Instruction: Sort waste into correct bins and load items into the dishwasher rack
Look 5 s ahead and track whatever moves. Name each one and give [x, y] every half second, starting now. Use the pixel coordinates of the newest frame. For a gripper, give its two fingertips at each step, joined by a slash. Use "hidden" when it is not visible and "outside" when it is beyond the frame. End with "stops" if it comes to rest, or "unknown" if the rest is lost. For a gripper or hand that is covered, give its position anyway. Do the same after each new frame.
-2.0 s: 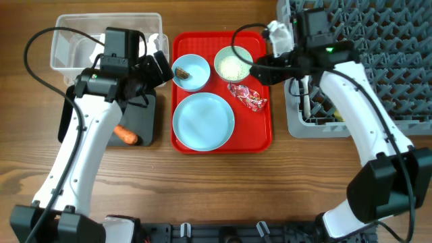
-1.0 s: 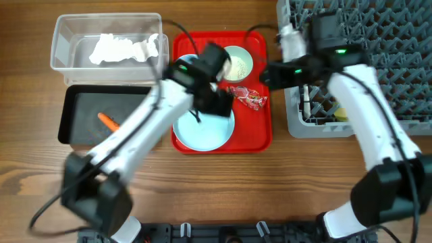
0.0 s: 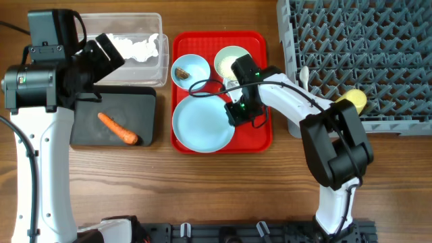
light blue plate: [203, 122] [214, 123] [276, 58] [324, 16] [340, 9] [354, 7] [371, 12] [387, 18] [379, 28] hidden [383, 32]
robot's left gripper: [79, 75]/[114, 53] [79, 75]/[114, 53] [79, 75]/[114, 53] [79, 76]/[114, 53] [79, 76]/[114, 53] [79, 75]/[114, 52] [79, 74]/[114, 52] [79, 74]/[114, 52] [79, 74]/[114, 52] [88, 73]/[122, 51] [204, 73]/[237, 79]
robot's right gripper: [232, 123]/[232, 123] [239, 120]/[240, 120] [314, 46]/[314, 46] [381, 6]/[382, 6] [373, 12]/[373, 12] [389, 13]/[389, 13] [413, 20]/[414, 20] [420, 25]/[421, 25] [385, 24]/[424, 28] [287, 35]/[322, 29] [303, 45]/[334, 51]

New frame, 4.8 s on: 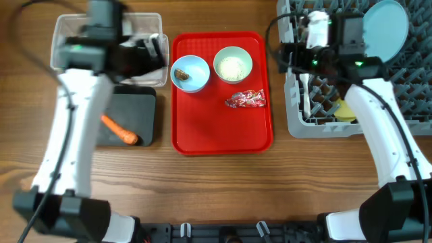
red candy wrapper: [246, 99] hidden [246, 99] [244, 112] [242, 126] [242, 128] [242, 126] [184, 82] [135, 57] [128, 58] [127, 58]
robot's left gripper: [136, 68]/[171, 58] [237, 100]/[264, 114] [229, 90]/[250, 103] [232, 112]/[232, 112] [175, 47]/[178, 48] [231, 118]/[250, 131] [228, 117]/[244, 131] [209, 84]/[209, 84] [123, 43]/[154, 37] [186, 66]/[211, 73] [205, 80]/[222, 87]
robot's right gripper: [278, 51]/[310, 51] [306, 48]/[337, 55] [306, 51]/[336, 58] stops

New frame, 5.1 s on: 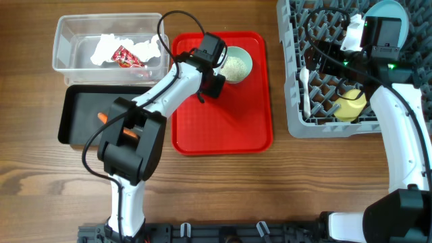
light blue bowl: hidden [188, 84] [175, 89] [137, 104] [123, 107] [135, 95] [171, 104] [206, 112] [227, 117] stops
pale green bowl: [233, 64] [233, 64] [233, 64] [233, 64] [233, 64] [233, 64] [233, 64] [233, 64] [233, 64] [233, 64] [224, 66]
brown food scrap: hidden hidden hidden [136, 108] hidden [99, 138] stops
robot's left gripper: [205, 84]/[217, 89] [207, 87]/[207, 87] [196, 86]/[196, 86] [156, 89]/[156, 89] [121, 97]/[121, 97] [147, 86]/[147, 86] [231, 115]/[234, 116] [219, 96]/[242, 104] [231, 60]/[251, 76] [236, 70]/[246, 80] [240, 76]/[242, 77]

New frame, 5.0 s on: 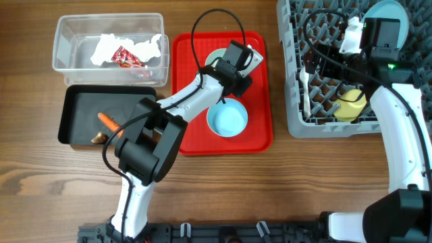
pale green bowl: [224, 66] [211, 56] [187, 64] [154, 85] [122, 105] [121, 101] [112, 99] [112, 97] [113, 99] [126, 86] [210, 64]
white rice: hidden [205, 55] [184, 69] [150, 92] [115, 115] [116, 118] [117, 122] [117, 121] stops
robot's left gripper: [240, 76]/[242, 77] [230, 74]/[230, 74] [172, 70]/[173, 70] [128, 95]/[128, 94] [124, 95]/[124, 95] [119, 91]/[119, 91] [105, 87]/[105, 87] [103, 84]/[103, 84] [104, 85]/[104, 85] [121, 73]/[121, 73] [218, 62]/[218, 62]

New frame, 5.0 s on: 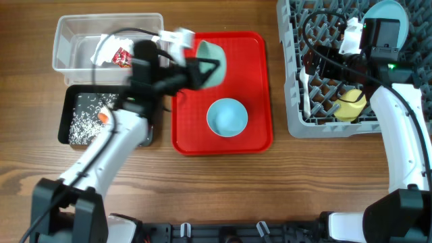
light blue bowl: [227, 117] [227, 117] [228, 119] [229, 121] [229, 120] [230, 120] [247, 82] [302, 34] [360, 9] [363, 11] [353, 13]
pale green bowl: [210, 64] [203, 62] [204, 77] [201, 84] stops
red candy wrapper: [127, 58] [130, 61] [134, 65] [134, 65] [134, 65] hidden hidden hidden hidden hidden hidden
robot's left gripper: [218, 62]/[218, 62] [218, 62]/[218, 62] [219, 87]/[222, 88] [196, 73]/[215, 77] [140, 86]/[172, 75] [136, 88]/[166, 74] stops
robot's right gripper: [304, 58]/[336, 64] [304, 59]/[336, 65] [303, 58]/[334, 65] [285, 53]/[311, 55] [239, 87]/[259, 84] [242, 109]/[251, 108] [253, 97]/[253, 97] outside [377, 7]/[378, 7] [375, 10]/[376, 10] [373, 18]/[376, 18]

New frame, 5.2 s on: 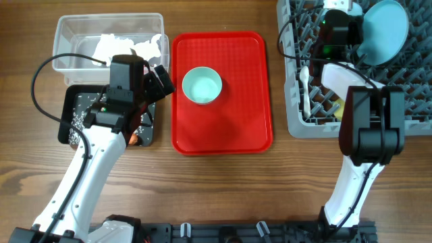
light blue bowl: [345, 14] [341, 7] [338, 9] [333, 32] [331, 37] [331, 37] [331, 37] [331, 37] hidden [331, 37] [331, 37]
pale green bowl: [202, 85] [202, 85] [202, 85] [202, 85] [202, 85] [210, 90] [242, 65] [302, 39] [369, 46] [388, 59] [376, 65]
robot's right gripper: [358, 17]/[361, 17] [339, 13]/[362, 10] [324, 12]/[355, 10] [280, 22]/[312, 16] [224, 65]/[249, 56] [221, 85]/[231, 80] [239, 75]/[240, 75] [328, 35]/[328, 35] [391, 52]/[391, 52] [394, 45]/[394, 45] [384, 50]/[385, 50]

